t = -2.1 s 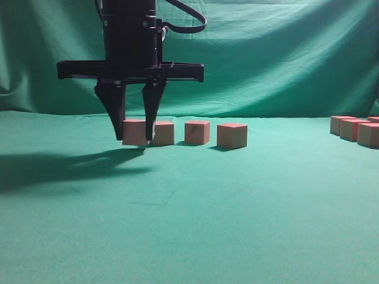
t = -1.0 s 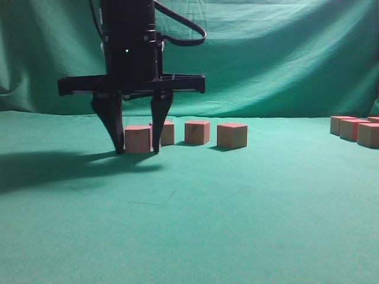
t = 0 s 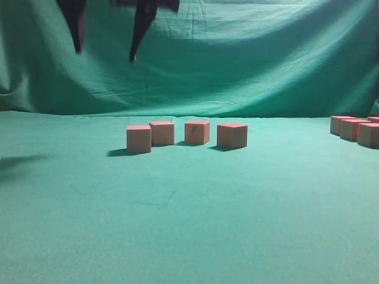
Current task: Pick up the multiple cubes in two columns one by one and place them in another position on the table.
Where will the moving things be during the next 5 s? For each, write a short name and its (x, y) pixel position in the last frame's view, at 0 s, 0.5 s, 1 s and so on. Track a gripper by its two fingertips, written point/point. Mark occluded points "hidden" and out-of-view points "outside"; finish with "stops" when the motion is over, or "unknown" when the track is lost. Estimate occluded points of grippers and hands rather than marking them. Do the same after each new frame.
pink cube: (371, 135) (371, 135) (371, 135) (371, 135) (371, 135) (371, 135) (372, 135) (373, 130) (340, 101) (241, 81) (172, 108)
black robot gripper: (78, 53)/(132, 62) outside outside outside outside (355, 115)/(378, 114) (351, 139)/(378, 137) (359, 139)/(378, 136) (327, 110)/(352, 106) (225, 90)/(255, 85) (154, 118)/(184, 113)

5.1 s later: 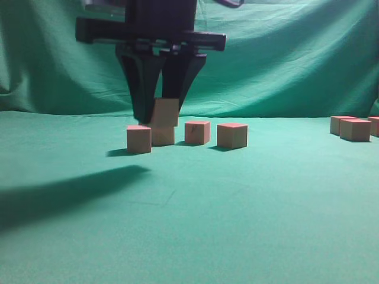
pink cube: (161, 112) (151, 131) (153, 142) (152, 146) stops
black robot gripper: (143, 122)/(173, 117) (135, 141)/(165, 134) (137, 152)/(166, 144) (127, 160)/(173, 148) outside outside outside outside (378, 121)/(378, 120) (378, 130)/(378, 128) (378, 135)/(378, 133)

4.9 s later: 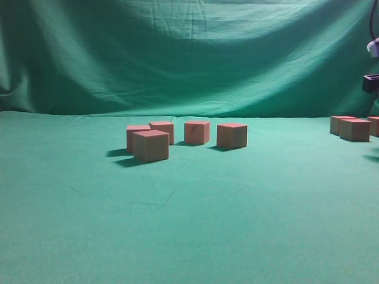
pink cube: hidden hidden (330, 24) (221, 68) (201, 116) (185, 137) (185, 149) stops
black robot gripper: (378, 144)/(378, 141) (378, 90)/(378, 87) (316, 28)/(352, 28) (208, 74)/(241, 74) (192, 123)/(215, 120) (178, 145)/(199, 140) (176, 160)/(202, 150) (169, 173)/(212, 152) (158, 100)/(209, 90) outside (374, 56)/(378, 54)

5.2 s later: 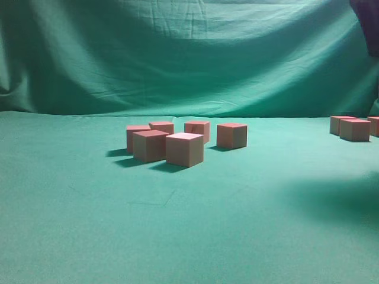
pink cube: (355, 130) (355, 130) (355, 130) (355, 130) (350, 118) (324, 53) (274, 35) (231, 70) (228, 112) (229, 143) (224, 155)
black robot gripper: (374, 56)/(378, 54) (356, 95)/(378, 94) (346, 113)/(377, 111) (336, 132)/(374, 128) (339, 122)/(365, 119) (311, 55)/(342, 55) (257, 37)/(297, 41) (210, 74)/(254, 78) (209, 119)/(251, 119) (210, 152)/(250, 147) (206, 166)/(243, 157)

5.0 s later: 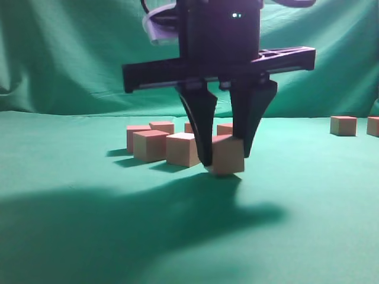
black robot gripper: (206, 166)/(243, 157) (195, 175)/(246, 163) (179, 148)/(244, 132) (175, 108)/(236, 93) outside outside outside (378, 126)/(378, 124) (378, 124)/(378, 122) outside outside

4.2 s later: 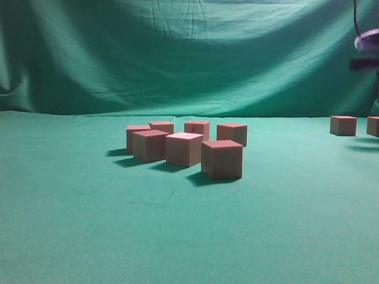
pink cube: hidden hidden hidden hidden (252, 101) (249, 115) (243, 143) (237, 170) (226, 174) stops
black robot gripper: (378, 115)/(378, 113) outside outside outside (231, 121)/(272, 118) (229, 136)/(269, 130) (225, 165)/(262, 153) (221, 193)/(255, 177) (211, 197)/(243, 180) (207, 200)/(246, 177) (204, 203)/(255, 174)

